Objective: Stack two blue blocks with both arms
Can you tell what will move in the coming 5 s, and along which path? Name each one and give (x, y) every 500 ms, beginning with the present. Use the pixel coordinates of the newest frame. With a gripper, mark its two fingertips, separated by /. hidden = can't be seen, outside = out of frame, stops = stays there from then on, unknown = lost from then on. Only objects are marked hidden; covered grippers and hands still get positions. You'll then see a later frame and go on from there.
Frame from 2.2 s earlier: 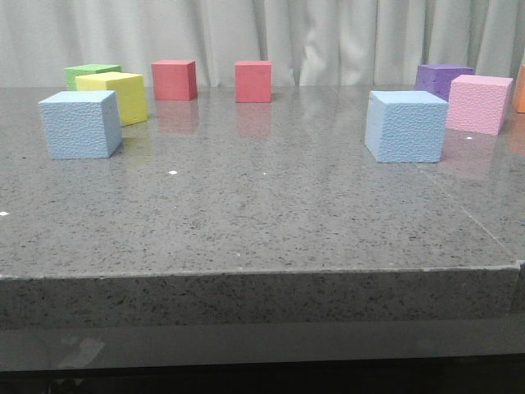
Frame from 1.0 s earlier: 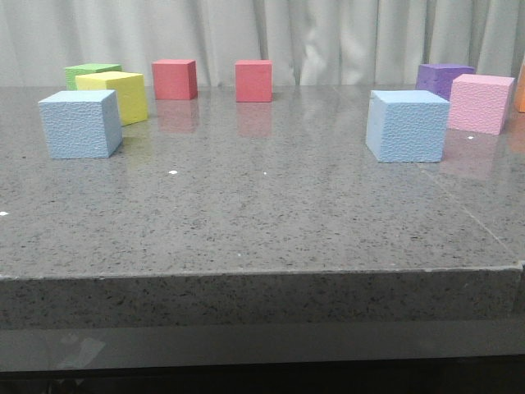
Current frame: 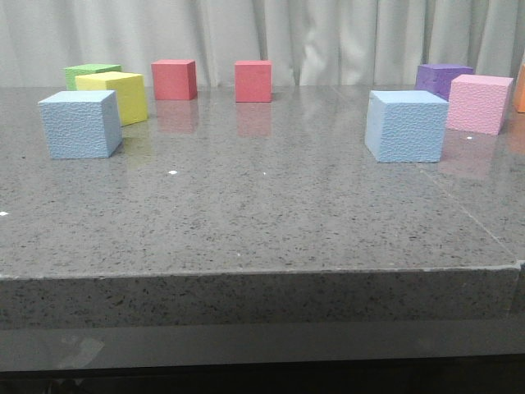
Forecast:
light blue foam block: (407, 126) (407, 126) (407, 126) (407, 126) (407, 126) (407, 126) (407, 126) (407, 126) (409, 112) (390, 64) (300, 47)
robot's right gripper: outside outside outside outside outside outside outside (359, 86)/(421, 94) (363, 98)/(410, 104) (353, 20)/(396, 25) (266, 11)/(280, 8)

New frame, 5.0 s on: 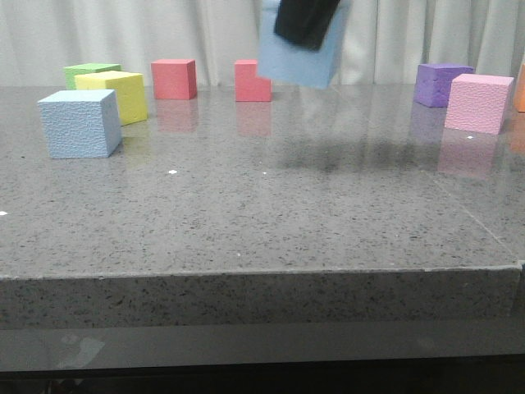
light blue foam block: (301, 43) (277, 109) (279, 125) (281, 140) stops
robot's right gripper: (270, 8)/(287, 6) (253, 96)/(248, 80) (256, 122)/(255, 105) (247, 123)/(248, 106) (235, 68)/(245, 53) outside outside outside outside stops

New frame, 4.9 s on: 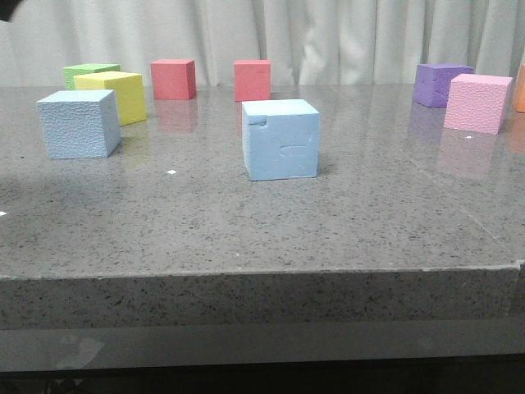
light blue foam block: (80, 124) (80, 124) (80, 124) (86, 119) (125, 89) (241, 20) (285, 53) (285, 71) stops
robot's left gripper: outside outside (54, 55)/(120, 60) (79, 83)/(123, 85) (117, 35)/(151, 37) outside outside/(297, 4) (294, 11)/(299, 32) outside outside outside

